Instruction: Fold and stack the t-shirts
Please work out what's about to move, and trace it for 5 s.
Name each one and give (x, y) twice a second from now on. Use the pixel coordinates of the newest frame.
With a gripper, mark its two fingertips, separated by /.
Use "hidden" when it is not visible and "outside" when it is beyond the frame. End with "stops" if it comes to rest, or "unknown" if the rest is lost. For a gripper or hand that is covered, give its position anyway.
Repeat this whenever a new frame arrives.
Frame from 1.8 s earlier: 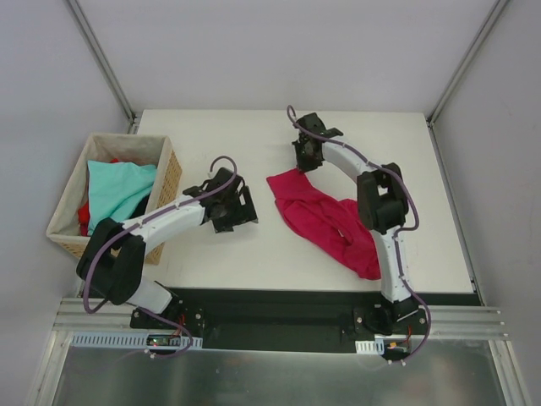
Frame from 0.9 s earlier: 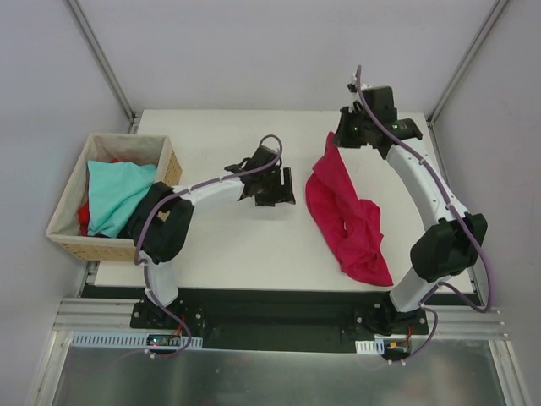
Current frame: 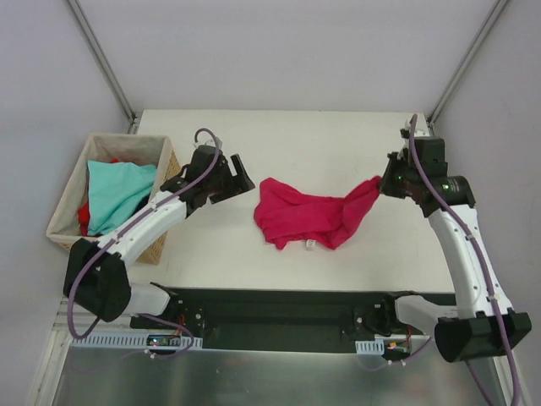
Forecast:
crimson t-shirt: (314, 213) (315, 216) (315, 217) (315, 217) (315, 217) (318, 195) (312, 117) (302, 146) (304, 217) stops
robot's left gripper: (233, 193)/(254, 185) (272, 177)/(291, 173) (280, 186)/(293, 185) (284, 178)/(298, 177) (293, 179)/(295, 180) (270, 147)/(270, 147) (189, 48)/(190, 48) (194, 97)/(195, 97) (200, 207)/(200, 207) (196, 203)/(197, 203) (201, 201)/(201, 201)
robot's right gripper: (379, 184)/(379, 184) (377, 208)/(377, 208) (376, 208)/(376, 208) (375, 208)/(375, 208) (375, 208)/(375, 208) (384, 158)/(384, 158) (410, 77)/(410, 77) (386, 100)/(386, 100) (324, 209)/(324, 209) (300, 186)/(321, 181) (305, 226)/(319, 225)

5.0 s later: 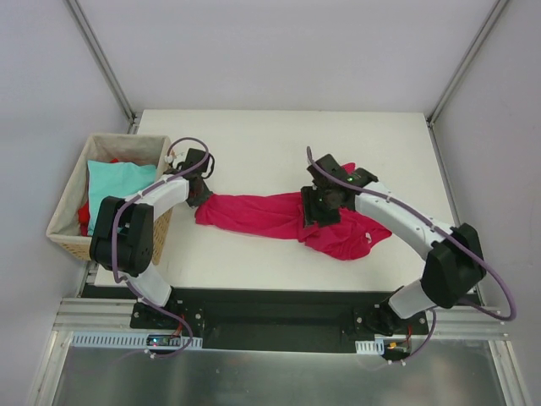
crimson t-shirt: (306, 215) (306, 215) (306, 214) (307, 210) (302, 189) (283, 132) (280, 132) (273, 182) (272, 202) stops
robot's left gripper: (201, 201)/(201, 201) (200, 200)/(200, 200) (200, 200)/(200, 200) (199, 200)/(200, 200) (197, 155)/(197, 155) (162, 58)/(163, 58) (156, 58)/(156, 58) (178, 126)/(178, 126) (191, 211)/(191, 210) (190, 193)/(190, 193) (191, 193)/(191, 193)
robot's right gripper: (305, 226)/(319, 225) (306, 225)/(318, 224) (308, 228)/(319, 227) (315, 226)/(315, 226) (346, 129)/(346, 129) (405, 64)/(405, 64) (400, 49)/(400, 49) (365, 121)/(365, 121) (317, 198)/(317, 198) (299, 161)/(310, 157) (290, 196)/(309, 184)

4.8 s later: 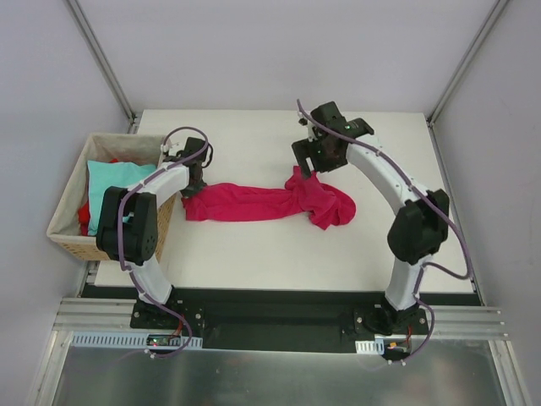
crimson t-shirt: (272, 201) (272, 201) (273, 201) (276, 199) (277, 200) (276, 206) (276, 208) (277, 207) (278, 207) (282, 194) (277, 146)
robot's left gripper: (190, 193)/(190, 193) (192, 193)/(192, 193) (193, 193)/(193, 193) (188, 189)/(188, 189) (179, 194)/(179, 194) (182, 220)/(182, 220) (181, 221)/(181, 221) (181, 222)/(181, 222) (180, 222)/(181, 221) (182, 193)/(182, 193) (162, 82)/(162, 82)
robot's right gripper: (304, 179)/(327, 170) (296, 212)/(308, 203) (307, 200)/(308, 199) (338, 174)/(338, 174) (364, 218)/(364, 218) (358, 216)/(377, 223) (342, 190)/(357, 195) (341, 191)/(350, 194) (350, 177)/(350, 177) (340, 173)/(340, 173) (387, 47)/(387, 47)

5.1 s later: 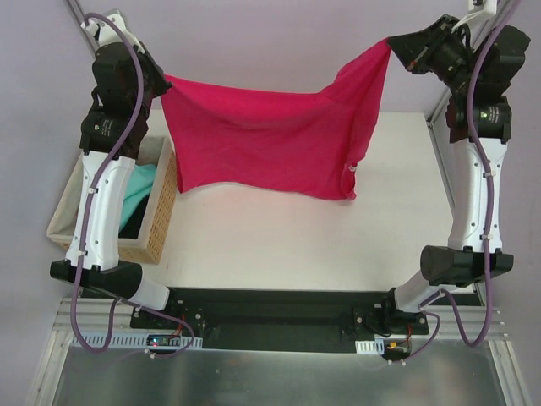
crimson t-shirt: (275, 129) (291, 107) (304, 106) (312, 122) (310, 118) (308, 113) (310, 102) (307, 109) (301, 131) (299, 138) (303, 112)
robot's left gripper: (158, 68)/(159, 68) (149, 58)/(149, 58) (141, 40)/(141, 40) (129, 45)/(130, 45) (142, 49)/(142, 49) (158, 43)/(158, 43) (169, 30)/(169, 30) (165, 34)/(165, 34) (158, 49)/(158, 49) (190, 41)/(190, 41) (177, 13)/(177, 13)
robot's right gripper: (390, 39)/(390, 39) (430, 12)/(430, 12) outside outside (461, 3)/(461, 3) outside outside (446, 9)/(446, 9) (436, 34)/(436, 34) (417, 28)/(417, 28) (440, 8)/(440, 8)

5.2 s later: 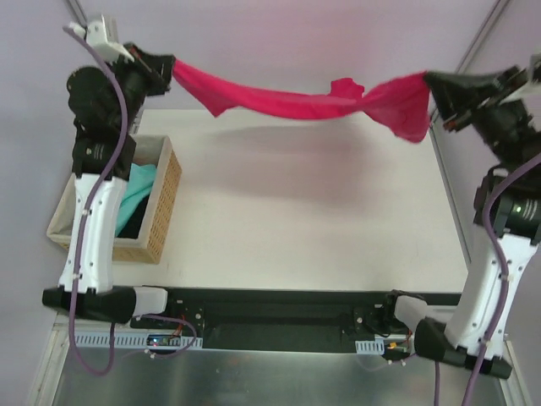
crimson t-shirt: (304, 100) (298, 186) (295, 196) (292, 205) stops
robot's left gripper: (173, 55)/(173, 54) (206, 202)/(206, 202) (209, 211)/(209, 211) (180, 206)/(208, 195) (214, 207)/(240, 197) (213, 213)/(238, 202) (211, 182)/(237, 175) (216, 158)/(239, 151) (211, 150)/(230, 144) (210, 151)/(224, 146) (214, 145)/(227, 140)
robot's right gripper: (427, 70)/(427, 70) (360, 223)/(360, 223) (358, 246)/(358, 246) (357, 232)/(381, 243) (332, 216)/(356, 229) (328, 224)/(352, 235) (323, 190)/(349, 198) (334, 171)/(358, 182) (339, 171)/(361, 182) stops

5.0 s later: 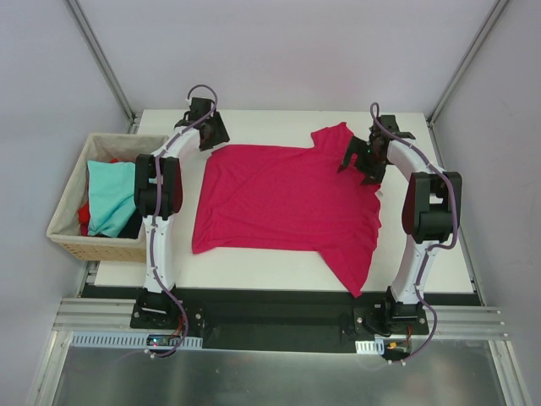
robot's left gripper: (214, 145)/(227, 140) (216, 149)/(228, 143) (215, 150)/(230, 142) (220, 155)/(236, 148) (217, 158)/(233, 152) (239, 166)/(239, 166) (227, 165)/(244, 164) (226, 154)/(229, 153) (230, 165)/(234, 163) (213, 149)/(218, 145) (208, 140)/(218, 132)

